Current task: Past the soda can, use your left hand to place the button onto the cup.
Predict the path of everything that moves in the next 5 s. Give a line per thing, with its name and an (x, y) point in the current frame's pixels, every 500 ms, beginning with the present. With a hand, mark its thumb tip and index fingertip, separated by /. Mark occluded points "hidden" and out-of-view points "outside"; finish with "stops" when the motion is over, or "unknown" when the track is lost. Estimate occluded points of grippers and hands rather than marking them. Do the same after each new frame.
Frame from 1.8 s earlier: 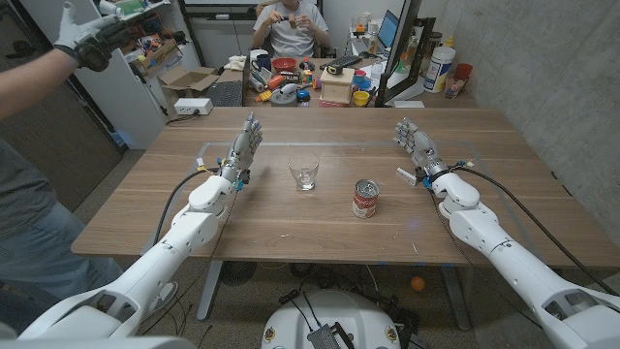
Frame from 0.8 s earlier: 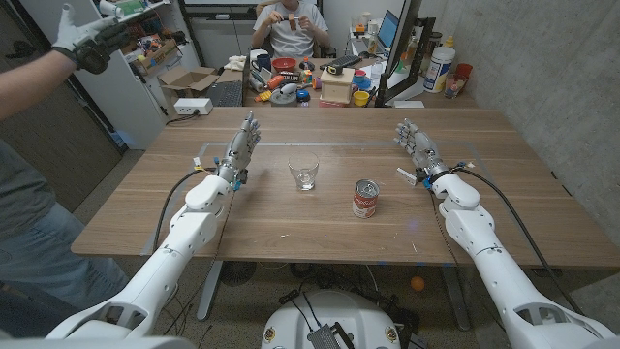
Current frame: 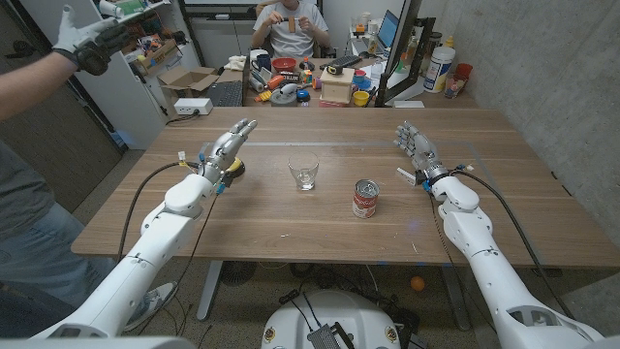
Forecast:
left robot hand: (256, 121)/(247, 119) (259, 129)/(241, 119) (250, 133)/(231, 120) (241, 137)/(220, 120) (234, 143)/(214, 122) (230, 150)/(214, 130) (225, 153)/(212, 135) (222, 151)/(210, 129) (227, 154)/(214, 129) (233, 157)/(219, 133) (237, 160)/(224, 138)

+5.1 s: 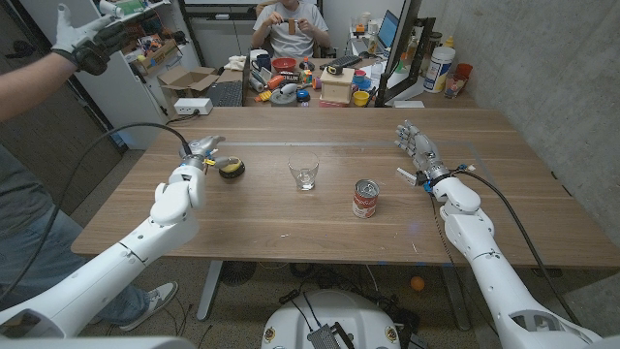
yellow and black button: (232, 168) (232, 168) (232, 168) (232, 168) (232, 168) (232, 168) (232, 168) (232, 168) (232, 168) (236, 166) (241, 159)
left robot hand: (238, 160)/(225, 139) (245, 165)/(233, 143) (251, 167)/(239, 148) (253, 170)/(241, 150) (253, 171)/(241, 152) (251, 174)/(239, 155) (247, 174)/(238, 157) (246, 174)/(238, 159) (247, 175)/(240, 159) (250, 174)/(245, 156) (254, 166)/(250, 148)
right robot hand: (407, 120)/(396, 130) (410, 120)/(399, 130) (411, 118)/(400, 128) (409, 116)/(399, 127) (406, 115)/(395, 125) (401, 110)/(392, 121) (399, 106)/(389, 119) (398, 105)/(387, 117) (399, 102)/(387, 115) stops
gloved human hand: (62, 5)/(111, 17) (61, 0)/(113, 12) (63, 1)/(115, 12) (65, 2)/(116, 11) (63, 0)/(113, 6) (58, 0)/(106, 3) (53, 0)/(102, 1) (52, 0)/(101, 1) (48, 0)/(98, 0) (45, 0)/(93, 0) (41, 0)/(91, 0)
bare human hand on the left: (281, 21)/(283, 18) (281, 21)/(283, 18) (281, 21)/(283, 18) (281, 22)/(283, 19) (281, 22)/(283, 19) (281, 26)/(283, 23) (280, 41)/(281, 39) (278, 52)/(279, 55) stops
bare human hand on the right: (297, 23)/(298, 20) (297, 23)/(298, 20) (297, 23)/(298, 20) (297, 23)/(298, 21) (297, 24)/(298, 21) (299, 27)/(300, 24) (304, 41)/(305, 38) (304, 47)/(303, 50) (298, 49)/(296, 52) stops

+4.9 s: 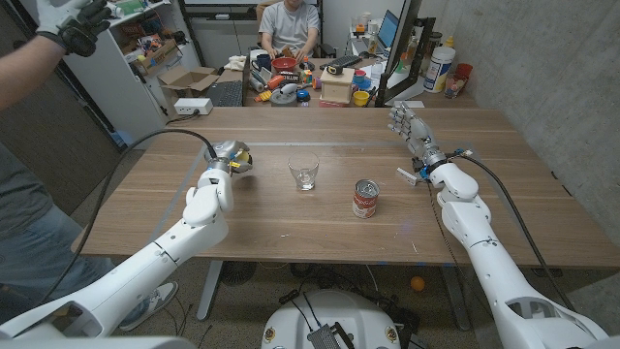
yellow and black button: (240, 160) (244, 153) (249, 147) (254, 143) (264, 138) (276, 137) (287, 138) (295, 141) (301, 145) (304, 149) (305, 152)
left robot hand: (253, 167)/(249, 149) (256, 161)/(254, 143) (260, 156)/(258, 138) (264, 152)/(263, 133) (273, 149)/(273, 129) (286, 148)/(287, 127) (297, 149)/(299, 129) (303, 152)/(307, 132) (309, 156)/(313, 135) (312, 160)/(316, 139) (313, 163)/(318, 142)
right robot hand: (402, 101)/(390, 114) (406, 101)/(393, 114) (409, 101)/(396, 113) (410, 100)/(397, 112) (411, 100)/(399, 112) (416, 101)/(403, 113) (421, 102)/(406, 114) (423, 103)/(408, 115) (424, 105)/(410, 117) (424, 110)/(410, 121) (423, 112)/(409, 123)

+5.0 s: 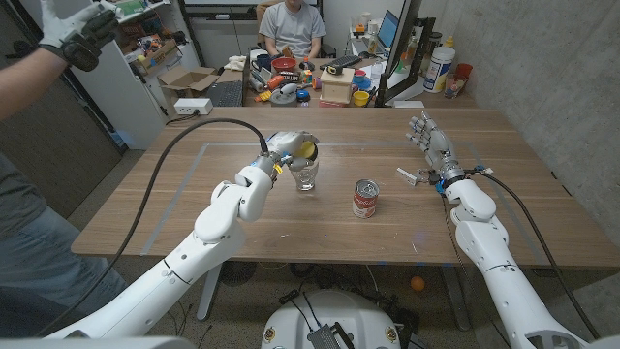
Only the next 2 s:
left robot hand: (313, 163)/(318, 142) (316, 163)/(319, 141) (319, 160)/(319, 137) (322, 140)/(317, 121) (300, 123)/(293, 106)
gloved human hand: (46, 0)/(102, 6) (46, 0)/(102, 6) (39, 0)/(95, 2) (19, 0)/(75, 0) (3, 0)/(51, 0)

